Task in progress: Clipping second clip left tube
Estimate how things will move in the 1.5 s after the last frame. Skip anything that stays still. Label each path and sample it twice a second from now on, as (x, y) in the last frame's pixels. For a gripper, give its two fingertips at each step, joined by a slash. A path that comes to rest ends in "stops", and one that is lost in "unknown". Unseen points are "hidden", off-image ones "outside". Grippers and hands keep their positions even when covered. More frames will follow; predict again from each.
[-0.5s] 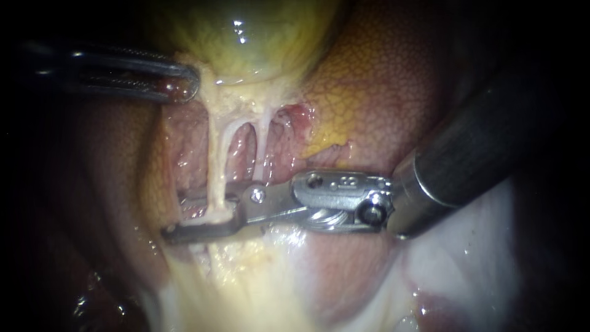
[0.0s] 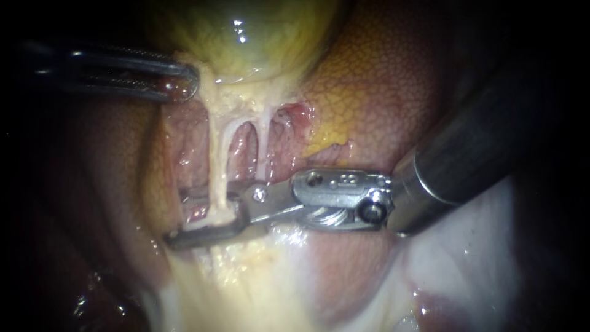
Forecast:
white surgical clip: (207, 214) (230, 207) (243, 203) (246, 219)
thick cream-colored tissue tube: (218, 175) (233, 173) (238, 173) (241, 175)
right gripper: (166, 241)/(182, 196) (197, 244)/(196, 190) (222, 245)/(204, 188) (226, 260)/(203, 206)

